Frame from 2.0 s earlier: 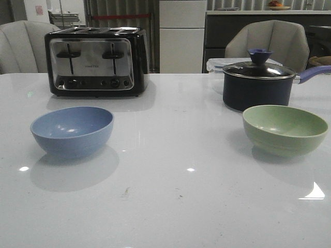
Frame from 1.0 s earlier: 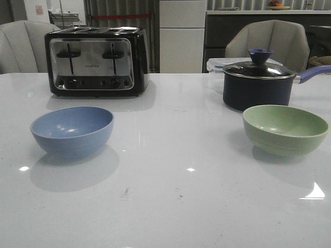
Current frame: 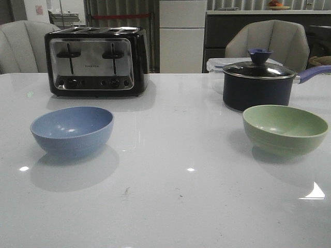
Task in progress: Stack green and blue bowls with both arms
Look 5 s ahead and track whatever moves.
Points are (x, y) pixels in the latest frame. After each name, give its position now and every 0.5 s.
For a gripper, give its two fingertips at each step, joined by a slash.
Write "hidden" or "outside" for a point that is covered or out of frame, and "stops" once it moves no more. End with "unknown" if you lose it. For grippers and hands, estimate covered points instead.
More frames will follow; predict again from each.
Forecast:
green bowl: (285, 131) (285, 131) (285, 131) (285, 131) (285, 131) (237, 129) (178, 147) (169, 162) stops
robot's right gripper: outside outside outside (308, 122)/outside (312, 134)/(324, 136) (256, 114)/(266, 114) (199, 141)/(208, 140) (191, 152)/(208, 150) (208, 70)/(226, 68) (305, 36)/(326, 33) outside

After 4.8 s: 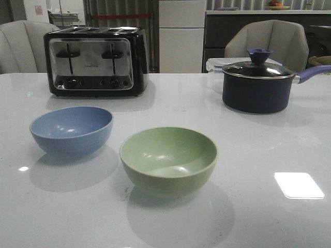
blue bowl: (72, 132) (72, 132) (72, 132) (72, 132) (73, 132) (90, 78) (135, 113) (171, 142) (169, 147) stops
robot's left gripper: outside outside outside/(31, 116) (33, 136)/(61, 134) (44, 133)/(51, 133) (62, 72)/(69, 72) (133, 89)/(139, 89) (141, 132)/(148, 133) (134, 124)/(156, 127) (87, 46)/(112, 47) outside

